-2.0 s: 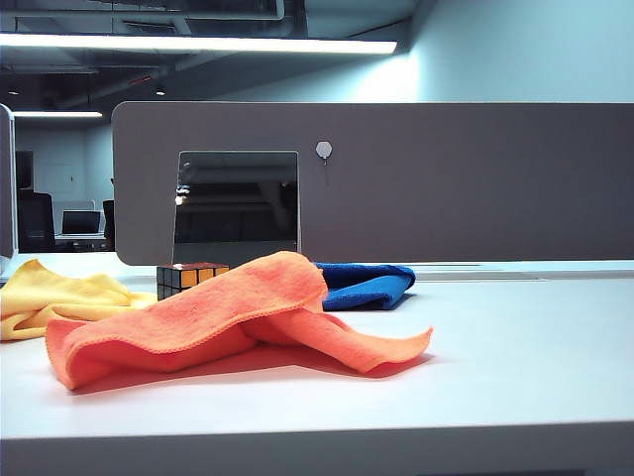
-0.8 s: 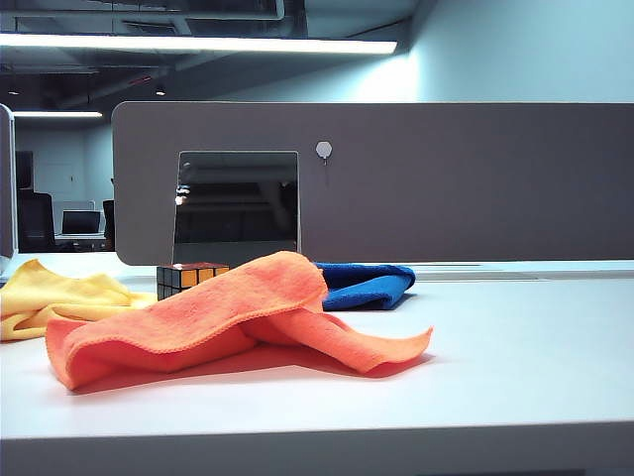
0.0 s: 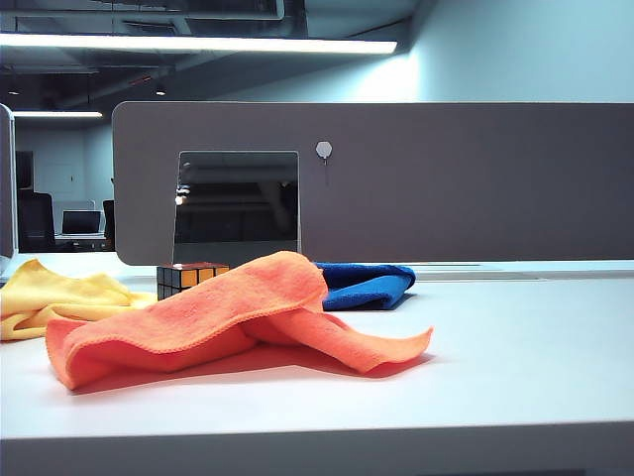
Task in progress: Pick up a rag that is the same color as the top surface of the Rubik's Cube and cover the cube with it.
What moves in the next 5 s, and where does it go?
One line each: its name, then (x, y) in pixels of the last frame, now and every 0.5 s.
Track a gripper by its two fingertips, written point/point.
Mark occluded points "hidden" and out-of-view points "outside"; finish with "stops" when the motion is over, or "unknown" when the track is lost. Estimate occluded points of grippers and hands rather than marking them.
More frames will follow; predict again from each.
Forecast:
orange rag: (228, 319) (228, 319) (228, 319) (228, 319) (228, 319) (228, 319) (228, 319) (229, 319) (231, 318) (218, 300) (208, 305)
robot's right gripper: outside outside outside outside outside (369, 76)/(371, 77) (329, 164)/(336, 165) (308, 228)/(343, 238) (259, 253)/(305, 280) (218, 186)/(256, 233) (199, 202)/(231, 240)

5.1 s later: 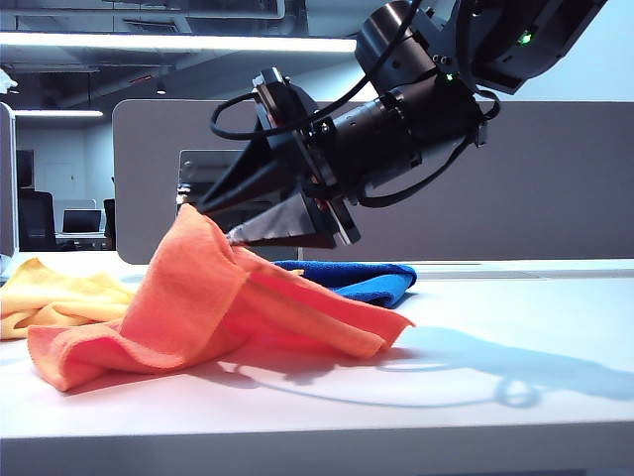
orange rag: (206, 305) (196, 257) (167, 227) (187, 219) (209, 212) (222, 215) (213, 247) (214, 269) (213, 272) stops
robot's right gripper: (200, 205)/(229, 239) (196, 142)/(198, 144) (189, 85)/(191, 87) (188, 69)/(189, 71) (222, 91)/(223, 93) (236, 101)/(238, 102) (229, 157)/(231, 158) (220, 183)/(260, 208) (213, 143)/(261, 177) (317, 47)/(318, 47) (375, 4)/(377, 5)

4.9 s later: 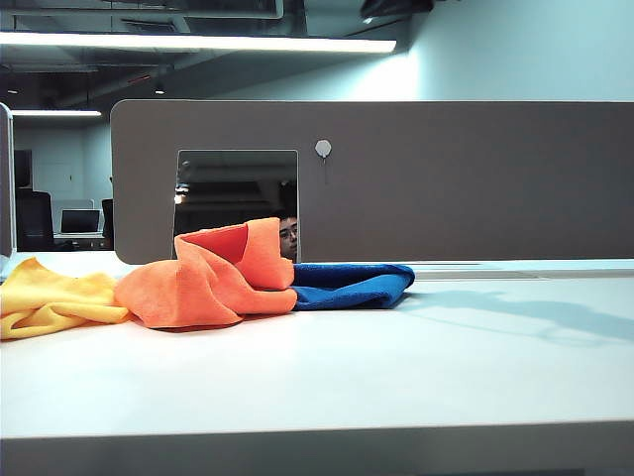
robot's right gripper: (362, 13)/(363, 14) outside outside outside outside outside stops

